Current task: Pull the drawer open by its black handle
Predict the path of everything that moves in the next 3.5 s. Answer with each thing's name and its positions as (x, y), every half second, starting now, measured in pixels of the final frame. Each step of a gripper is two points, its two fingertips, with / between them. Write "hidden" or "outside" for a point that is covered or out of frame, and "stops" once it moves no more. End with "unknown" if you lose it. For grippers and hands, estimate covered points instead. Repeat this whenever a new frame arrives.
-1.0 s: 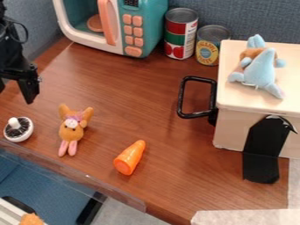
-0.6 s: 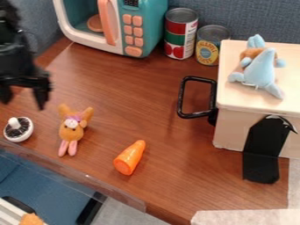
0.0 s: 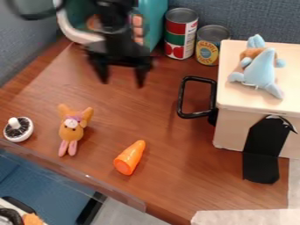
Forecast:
wooden drawer with red front and black handle: (244, 102) (244, 102) (244, 102) (244, 102) (244, 102) (220, 100) (195, 98) (171, 96)
black robot gripper: (105, 84)/(140, 87) (143, 92)/(178, 94) (150, 92)/(183, 94) (163, 98)/(197, 100) (169, 107)/(188, 109) (146, 106)/(162, 108) (122, 106)/(135, 107) (99, 105)/(109, 106)

